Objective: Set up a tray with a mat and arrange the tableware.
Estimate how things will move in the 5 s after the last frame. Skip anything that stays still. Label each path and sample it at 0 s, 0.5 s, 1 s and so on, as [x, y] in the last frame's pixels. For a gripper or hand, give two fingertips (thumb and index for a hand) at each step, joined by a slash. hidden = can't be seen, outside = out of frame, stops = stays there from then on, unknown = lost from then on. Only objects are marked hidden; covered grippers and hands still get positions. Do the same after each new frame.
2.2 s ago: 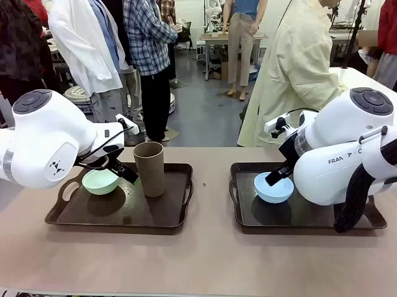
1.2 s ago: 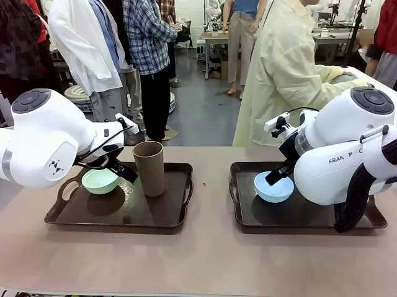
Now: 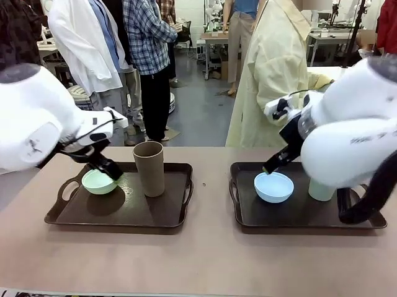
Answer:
blue cloth mat: hidden hidden [329, 105] [311, 110] [296, 118] [281, 126] [284, 131] [290, 135] [286, 134] [278, 126] [268, 116]
hand on the left: outside outside [315, 102]/[319, 110] [292, 102]/[295, 110] [274, 110]/[276, 117] [257, 117]/[257, 125] [259, 121]/[259, 129] [265, 123]/[264, 131] [261, 121]/[261, 129] [265, 109]/[268, 115] [271, 94]/[278, 99]
hand on the right: [332, 81]/[334, 83] outside [337, 95]/[340, 94] [323, 100]/[326, 101] [311, 108]/[315, 111] [299, 117]/[304, 122] [304, 122]/[309, 127] [311, 125]/[316, 131] [307, 125]/[312, 131] [299, 117]/[303, 124] [289, 107]/[293, 115]
robot's left gripper: [117, 180]/[96, 167] [89, 189]/[65, 175] [79, 163]/[59, 163] [49, 141]/[45, 155] [61, 132]/[56, 151] [72, 128]/[64, 147] [70, 129]/[62, 149] [70, 129]/[62, 149] [70, 129]/[62, 149] [70, 129]/[62, 149] [74, 124]/[65, 144]
robot's right gripper: [291, 156]/[268, 170] [348, 171]/[316, 177] outside/[366, 168] outside outside outside outside outside outside outside outside

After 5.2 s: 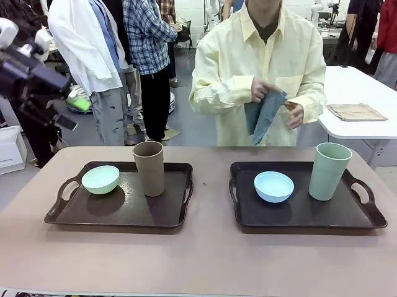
blue cloth mat: [264, 113] [271, 113] [274, 114] [275, 113] [276, 113] [280, 117] stops
hand on the left: [273, 88]/[282, 92] [277, 86]/[288, 90] [276, 87]/[287, 93] [266, 100]/[268, 106] [269, 99]/[269, 105] [282, 84]/[284, 95] [281, 88]/[285, 99] [281, 94]/[287, 102] [282, 96]/[290, 103] outside outside
hand on the right: [285, 103]/[288, 112] [279, 98]/[274, 107] [286, 103]/[283, 108] [293, 91]/[289, 97] [295, 85]/[292, 92] [289, 87]/[289, 93] [287, 87]/[287, 93] [286, 88]/[285, 93] [286, 87]/[284, 92] [286, 88]/[285, 94] [287, 90]/[286, 96]
robot's left gripper: [86, 110]/[74, 128] [143, 104]/[118, 115] [189, 124]/[159, 130] [194, 124]/[164, 131] [208, 118]/[177, 120] [238, 128]/[206, 121] [248, 151]/[218, 138] [249, 150]/[219, 138] [254, 152]/[224, 141] [257, 163]/[227, 153] [265, 169]/[234, 161]
robot's right gripper: outside outside [384, 130]/[377, 135] [384, 130]/[378, 135] [373, 132]/[373, 141] [362, 141]/[377, 157] [339, 144]/[356, 159] [339, 149]/[356, 164] [338, 150]/[354, 165] [335, 164]/[351, 177] [331, 171]/[347, 183]

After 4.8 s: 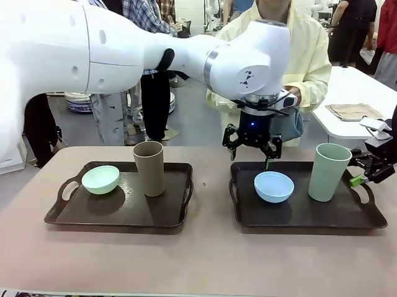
light blue bowl: [274, 187] [274, 187] [274, 187] [274, 187] [274, 187] [274, 187] [274, 186] [275, 185] [276, 177] [277, 146] [278, 129]
tall green cup: [329, 171] [325, 170] [324, 170] [324, 170] [323, 170] [322, 170] [322, 170] [322, 170] [327, 165] [352, 137] [368, 118]
blue cloth mat: [282, 119] [278, 117] [278, 115] hidden hidden hidden hidden hidden [280, 118] [277, 118] [275, 117]
hand on the right: [285, 88]/[285, 95] [292, 93]/[290, 100] [294, 107]/[294, 113] [290, 95]/[291, 101] [287, 81]/[287, 87] [287, 72]/[285, 77] [287, 72]/[286, 78] [287, 73]/[286, 78] [288, 74]/[286, 79] [286, 77]/[284, 83] [288, 79]/[286, 85]
robot's left gripper: [265, 167]/[234, 159] [264, 174]/[234, 167] [263, 175]/[234, 169] [263, 175]/[234, 169] [265, 178]/[235, 172] [268, 181]/[239, 176] [260, 185]/[252, 183] [257, 185]/[254, 185] [257, 181]/[256, 181] [255, 154]/[254, 153] [257, 123]/[255, 123]
robot's right gripper: [335, 171]/[351, 183] [325, 166]/[340, 179] [321, 170]/[336, 185] [319, 170]/[334, 187] [313, 166]/[327, 184] [309, 167]/[323, 185] [310, 176]/[312, 179] [310, 173]/[316, 181] [311, 171]/[319, 182] [335, 137]/[348, 154] [349, 117]/[364, 135]

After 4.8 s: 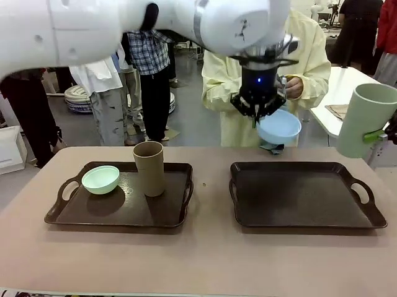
blue cloth mat: [275, 118] [274, 116] [270, 97] [277, 88] [288, 140] [299, 169] [308, 203] [310, 208] [309, 207] stops
hand on the left: outside outside [226, 64]/[227, 69] [222, 54]/[222, 61] [239, 123]/[236, 130] [239, 173]/[242, 183] [240, 198]/[226, 212] [234, 163]/[226, 176] [234, 156]/[228, 160] [222, 145]/[219, 150] [233, 140]/[232, 145]
hand on the right: [285, 79]/[283, 85] [292, 79]/[290, 84] [329, 58]/[324, 67] [349, 25]/[345, 35] outside [391, 176]/[396, 181] outside [351, 166]/[361, 176] [338, 158]/[350, 161] outside outside

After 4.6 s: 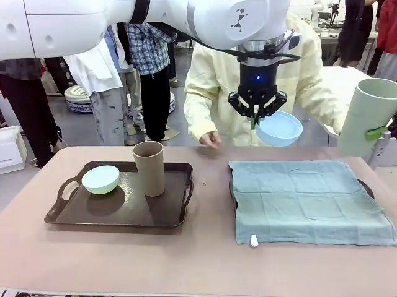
light blue bowl: [279, 129] [279, 134] [278, 143] [277, 159] [273, 171] [270, 178] [270, 180] stops
tall green cup: [368, 116] [362, 127] [353, 140] [341, 155] [332, 164] [328, 167] stops
hand on the left: [220, 142]/[218, 148] [236, 139]/[236, 144] [246, 137]/[246, 142] outside [238, 137]/[235, 140] outside outside outside [354, 110]/[360, 111] [367, 114]/[374, 115] [377, 117]/[384, 118]
hand on the right: outside outside outside [288, 132]/[292, 139] [277, 130]/[280, 136] [276, 124]/[276, 129] [290, 115]/[290, 118] [309, 106]/[311, 107] [327, 97]/[332, 96] outside outside
robot's left gripper: [256, 127]/[255, 127] [256, 129]/[255, 129] [256, 147]/[255, 147] [257, 161]/[256, 161] [254, 170]/[253, 170] [252, 178]/[251, 178] [258, 180]/[245, 180] [259, 181]/[244, 181] [266, 167]/[237, 168] [250, 151]/[220, 148] [222, 126]/[191, 118]
robot's right gripper: [349, 117]/[364, 136] [348, 121]/[363, 139] [332, 142]/[347, 160] [325, 154]/[338, 170] [320, 164]/[332, 180] [315, 165]/[326, 181] [314, 166]/[324, 182] [317, 163]/[329, 181] [336, 163]/[347, 180] [364, 146]/[369, 157] [389, 131]/[383, 142]

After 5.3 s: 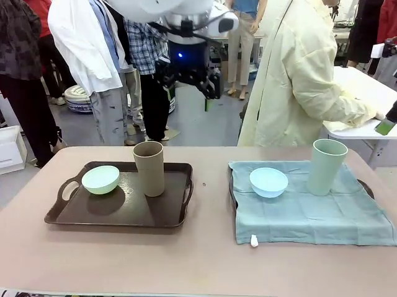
beige cloth mat: [357, 111] [346, 86] [333, 89] [322, 94] [296, 101] [244, 103] [202, 107] [169, 111] [155, 121] [136, 125] [129, 126]
hand on the left: [377, 115]/[383, 118] outside [333, 93]/[334, 97] [321, 96]/[321, 100] [284, 100]/[286, 107] [227, 97]/[228, 103] [186, 95]/[184, 101] [158, 97]/[154, 102] [140, 105]/[136, 110] [117, 112]/[112, 118] [106, 115]/[102, 122]
hand on the right: outside [346, 78]/[351, 79] [326, 79]/[332, 79] [319, 84]/[324, 84] [303, 90]/[308, 93] [258, 95]/[261, 100] [218, 101]/[219, 108] [186, 109]/[184, 116] [175, 118]/[172, 126] [157, 119]/[157, 128] [151, 117]/[153, 126]
robot's left gripper: [205, 107]/[172, 97] [179, 97]/[145, 89] [184, 97]/[150, 88] [183, 97]/[149, 88] [183, 97]/[149, 88] [147, 103]/[114, 99] [96, 106]/[67, 112] [57, 106]/[35, 124] [23, 99]/[11, 127] [29, 96]/[21, 126] [43, 99]/[33, 128]
robot's right gripper: [391, 120]/[378, 131] [379, 106]/[353, 113] [380, 103]/[355, 111] [380, 104]/[355, 111] [380, 104]/[355, 111] [388, 112]/[361, 118] outside/[381, 125] outside outside outside outside

